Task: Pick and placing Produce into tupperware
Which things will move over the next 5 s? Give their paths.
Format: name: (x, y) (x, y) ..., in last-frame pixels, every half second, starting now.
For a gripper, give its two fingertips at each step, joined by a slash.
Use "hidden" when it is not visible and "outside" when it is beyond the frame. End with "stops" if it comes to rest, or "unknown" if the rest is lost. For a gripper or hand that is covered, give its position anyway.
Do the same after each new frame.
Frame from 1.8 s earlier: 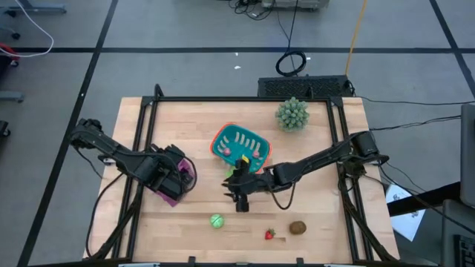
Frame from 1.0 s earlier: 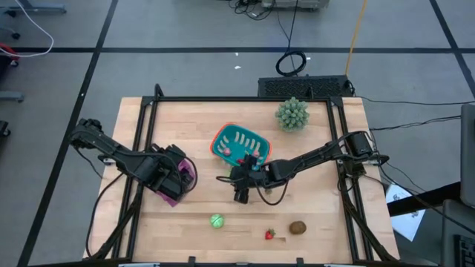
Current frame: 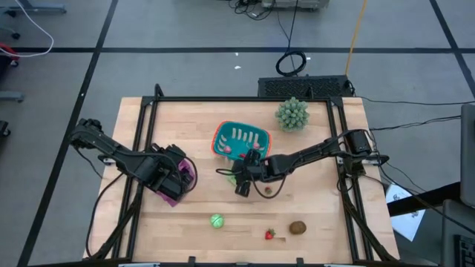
teal basket with orange rim: (241, 142) (240, 143) (238, 145) (238, 136) stops
dark red berry: (242, 156) (241, 155) (241, 154) (241, 142) (245, 135) stops
pale pink round fruit: (256, 146) (255, 144) (248, 154) (251, 141) (252, 134) stops
robot's right gripper: (235, 177)/(238, 168) (233, 182)/(236, 173) (234, 183)/(237, 174) (230, 184)/(233, 175) (230, 182)/(233, 173) (228, 184)/(230, 175) (227, 186)/(230, 177) (227, 186)/(230, 177) (228, 184)/(229, 179) (229, 183)/(230, 180) (231, 182)/(231, 182)

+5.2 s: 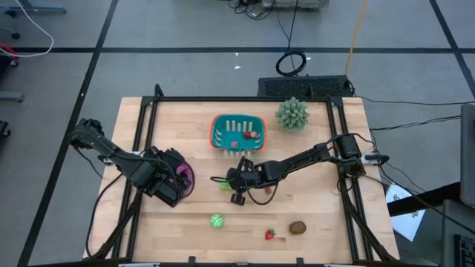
light green leafy vegetable: (228, 183) (233, 183) (239, 184) (245, 185) stops
robot's right gripper: (232, 183)/(232, 183) (238, 182)/(238, 182) (247, 184)/(247, 184) (250, 186)/(251, 183) (248, 191)/(250, 183) (244, 189)/(247, 179) (243, 188)/(246, 178) (244, 189)/(247, 179) stops

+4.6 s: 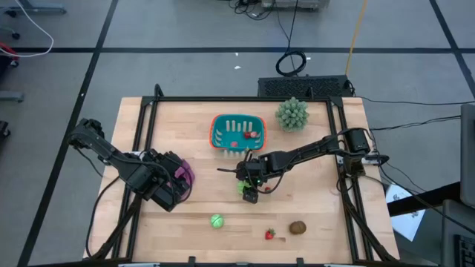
light green leafy vegetable: (246, 186) (246, 185) (246, 185) (246, 184) (241, 168) (242, 133) (242, 128) (244, 130) (246, 131) (247, 132) (247, 136)
robot's right gripper: (244, 191)/(247, 182) (244, 190)/(246, 183) (244, 189)/(246, 184) (243, 188)/(244, 182) (241, 174)/(242, 168) (241, 132)/(243, 127) (240, 135)/(243, 130) (243, 135)/(246, 130) (245, 134)/(248, 130) (247, 136)/(249, 131) (247, 138)/(249, 133)

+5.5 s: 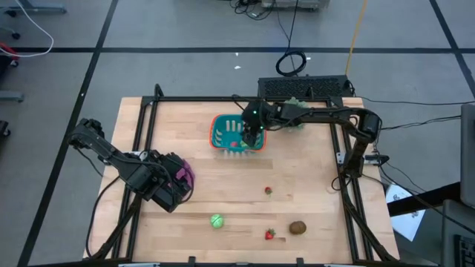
robot's left gripper: (175, 162)/(186, 174) (175, 162)/(186, 175) (181, 167)/(192, 179) (190, 171)/(200, 184) (191, 175)/(201, 188) stops
robot's right gripper: (240, 133)/(243, 127) (249, 172)/(250, 164) (273, 195)/(275, 187) (273, 194)/(275, 187) (270, 189)/(273, 182) (266, 188)/(270, 181) (266, 190)/(269, 183) (267, 189)/(270, 183) (270, 183)/(273, 177) (273, 188)/(276, 181) (273, 190)/(276, 183)

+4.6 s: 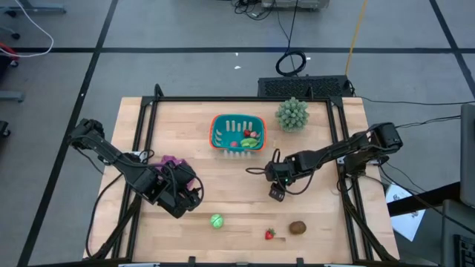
robot's right gripper: (273, 189)/(276, 182) (273, 190)/(276, 183) (273, 188)/(276, 183) (273, 187)/(274, 184) (268, 186)/(270, 183) (248, 167)/(248, 163) (245, 126)/(246, 123) (244, 135)/(245, 133) (242, 139)/(243, 135) (238, 137)/(240, 132) (250, 147)/(250, 140)

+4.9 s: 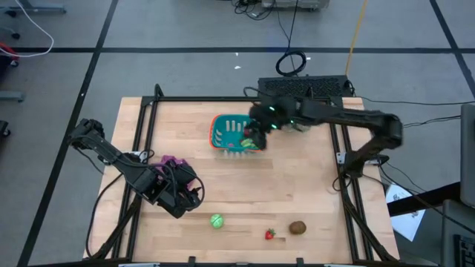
robot's left gripper: (192, 174)/(201, 187) (192, 174)/(201, 188) (201, 183)/(209, 196) (203, 181)/(212, 193) (210, 185)/(218, 197) (210, 184)/(219, 196) (210, 184)/(219, 195) (210, 183)/(219, 195) (211, 183)/(220, 194) stops
robot's right gripper: (242, 137)/(244, 130) (279, 194)/(281, 186) (299, 218)/(299, 209) (309, 217)/(306, 209) (307, 232)/(302, 223) (305, 231)/(302, 222) (304, 230)/(301, 221) (306, 230)/(301, 220) (304, 230)/(298, 216) (302, 238)/(296, 223) (301, 237)/(295, 223)

